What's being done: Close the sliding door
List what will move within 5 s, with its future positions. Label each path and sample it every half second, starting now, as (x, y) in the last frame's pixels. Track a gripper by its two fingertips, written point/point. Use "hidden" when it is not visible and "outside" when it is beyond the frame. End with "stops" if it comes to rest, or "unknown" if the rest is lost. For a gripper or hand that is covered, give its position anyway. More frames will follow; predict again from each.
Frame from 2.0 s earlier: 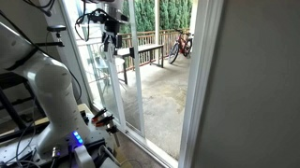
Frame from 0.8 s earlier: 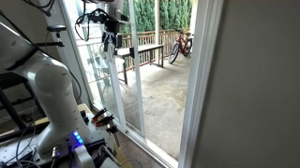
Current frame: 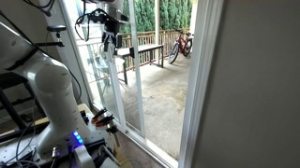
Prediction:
gripper: (115, 55)/(106, 52) (115, 55)/(106, 52) (116, 49)/(106, 47) (124, 34)/(114, 38) (130, 36)/(121, 41) (133, 41)/(123, 46) (136, 42)/(126, 46) (136, 42)/(126, 47) (138, 50)/(128, 54) (138, 56)/(128, 60) (138, 59)/(128, 63)

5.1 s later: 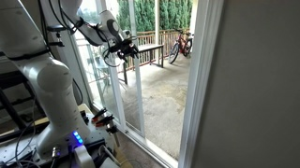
gripper: (138, 58)/(128, 62) (138, 55)/(128, 60) (139, 54)/(130, 60) (139, 55)/(130, 60) (139, 55)/(130, 60) (141, 50)/(132, 56) (141, 49)/(131, 54) (138, 48)/(128, 52) (140, 42)/(131, 46) (143, 46)/(133, 50) (139, 50)/(130, 53)

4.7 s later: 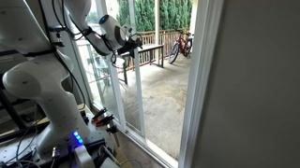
white-framed sliding screen door: (116, 60) (116, 60) (116, 60) (116, 60) (116, 60) (117, 60) (118, 61) (123, 62) (127, 64) (132, 65) (138, 67)
gripper: (141, 49)/(132, 52) (139, 50)/(129, 53) (139, 46)/(130, 49) (141, 43)/(133, 47) (143, 45)/(134, 48) (145, 45)/(136, 48) (146, 45)/(137, 49) (150, 46)/(141, 50) (157, 47)/(148, 51) (167, 49)/(158, 52) (177, 50)/(168, 54)

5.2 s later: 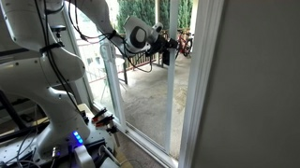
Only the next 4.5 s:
white-framed sliding screen door: (140, 68) (145, 69) (147, 70) stops
gripper: (180, 50)/(171, 54) (187, 52)/(179, 55) (188, 56)/(179, 61) (172, 66)/(163, 71) (167, 64)/(159, 70) (161, 62)/(154, 69) (166, 53)/(158, 60) (168, 53)/(160, 61) (162, 61)/(154, 69) (162, 61)/(153, 70)

